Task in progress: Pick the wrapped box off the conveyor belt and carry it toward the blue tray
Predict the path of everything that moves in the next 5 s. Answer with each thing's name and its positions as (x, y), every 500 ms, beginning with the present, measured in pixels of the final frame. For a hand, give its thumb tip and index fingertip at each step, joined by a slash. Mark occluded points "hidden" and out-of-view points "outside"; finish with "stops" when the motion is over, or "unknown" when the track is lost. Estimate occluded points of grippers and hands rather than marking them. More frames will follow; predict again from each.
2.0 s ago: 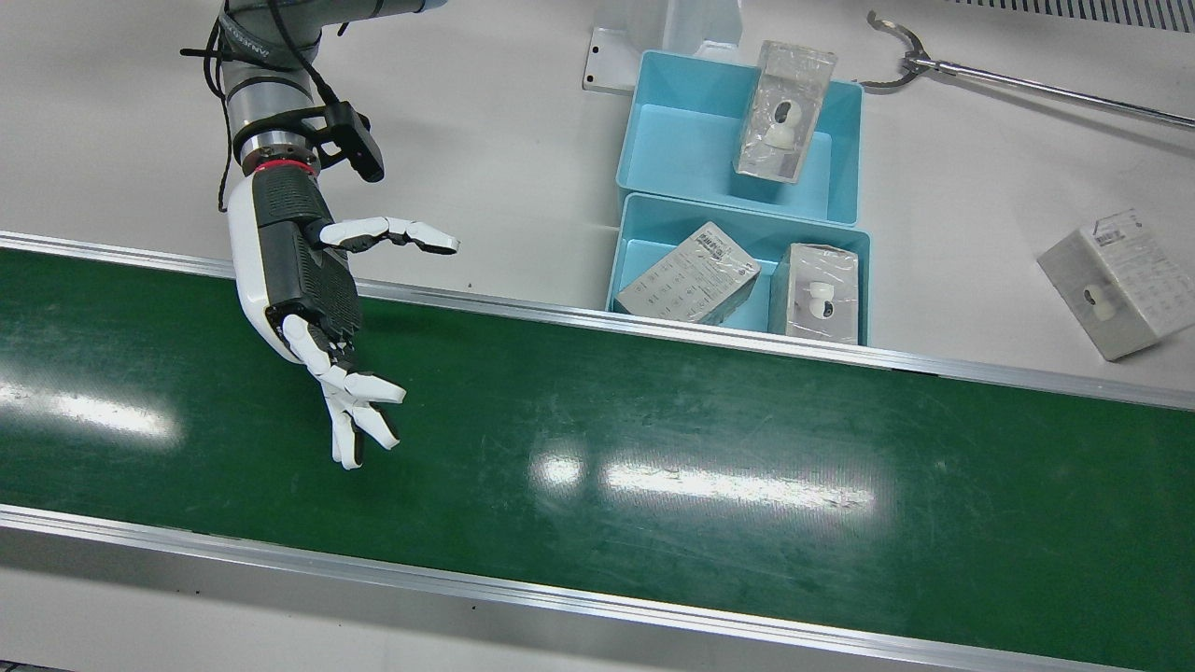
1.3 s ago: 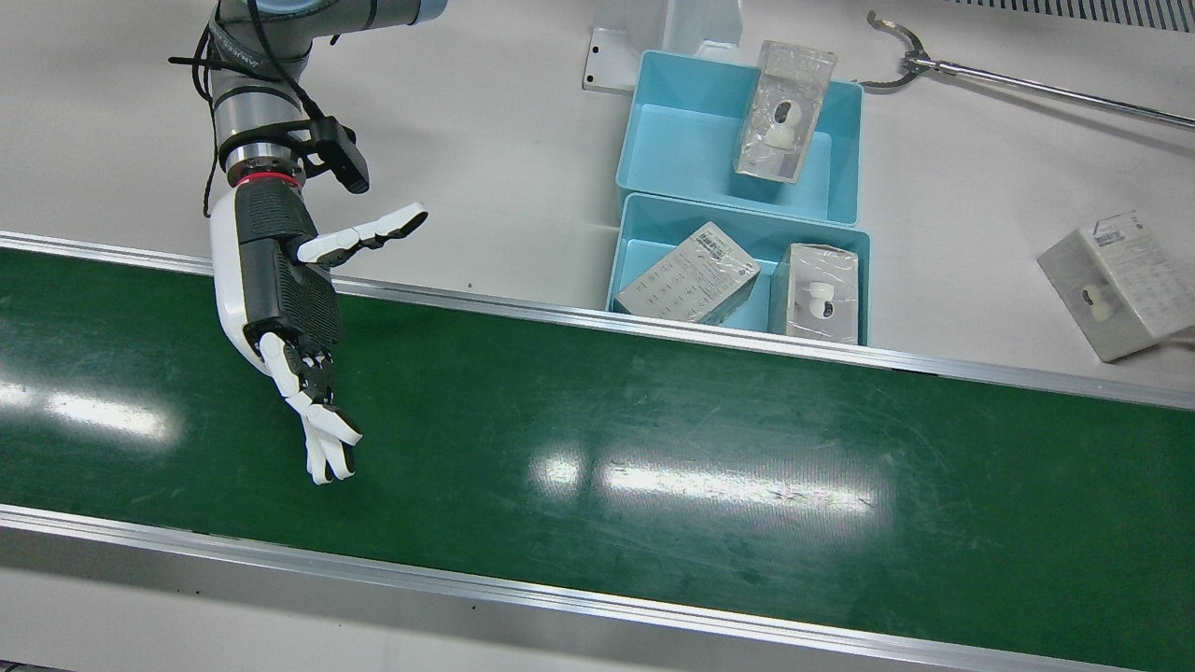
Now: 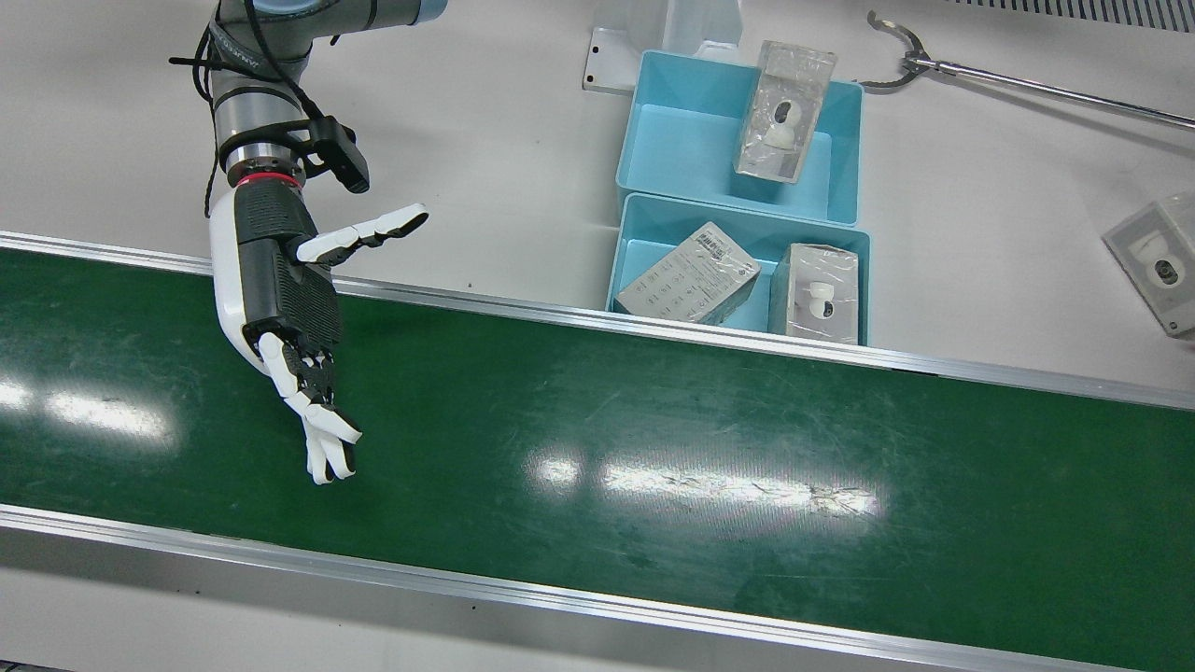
plastic-wrapped white box: (1165, 263) hidden hidden (1189, 489) (1180, 484) (1164, 476) (1149, 468) (1128, 459) (1105, 451) (1078, 443) (1039, 436)
five-fingered robot hand: (428, 211)/(358, 437) (424, 211)/(356, 437) (423, 211)/(356, 436) (426, 211)/(363, 433) (429, 216)/(368, 434) (431, 223)/(371, 439) (433, 230)/(375, 444) (427, 233)/(364, 448) (420, 235)/(351, 452) stops

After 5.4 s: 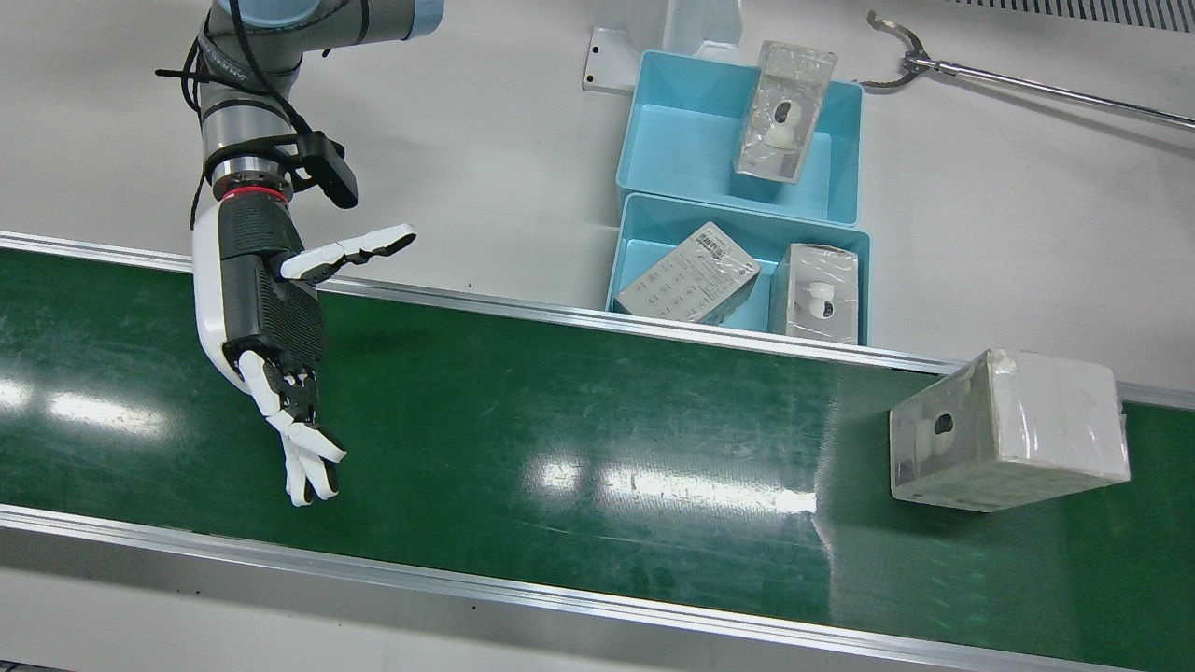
plastic-wrapped white box: (1010, 431) (963, 424) (916, 418) (869, 412) (824, 405) (779, 399) (732, 392) (685, 385) (636, 378) (586, 371) (537, 364)
five-fingered robot hand: (415, 231)/(344, 455) (415, 231)/(344, 455) (415, 231)/(345, 455) (416, 231)/(347, 454) (421, 234)/(354, 451) (427, 237)/(363, 448) (433, 239)/(372, 447) (441, 241)/(381, 447) (445, 242)/(388, 445) stops

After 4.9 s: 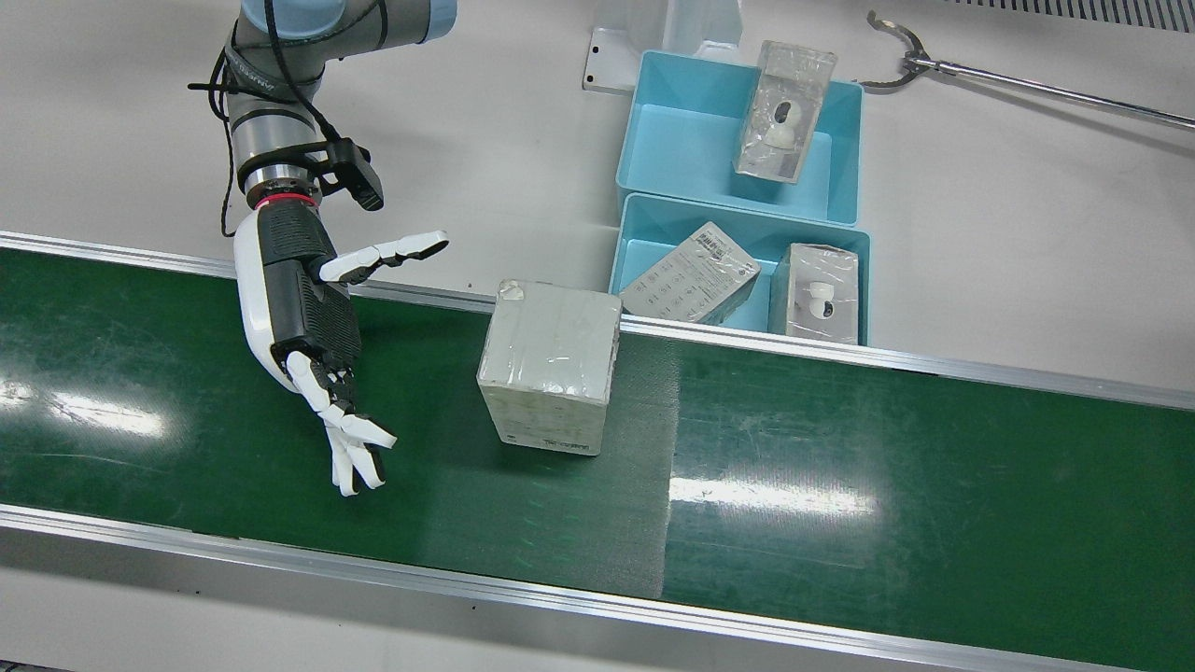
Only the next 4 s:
plastic-wrapped white box: (549, 366) (503, 360) (456, 353) (411, 347) (430, 334) (574, 257) (716, 183) (771, 182) (812, 181)
five-fingered robot hand: (446, 237)/(394, 442) (448, 242)/(396, 443) (450, 247)/(399, 444) (452, 252)/(402, 443) (447, 271)/(451, 395) (554, 201)/(570, 311) (660, 134)/(688, 231) (717, 128)/(796, 258) (760, 123)/(878, 278)

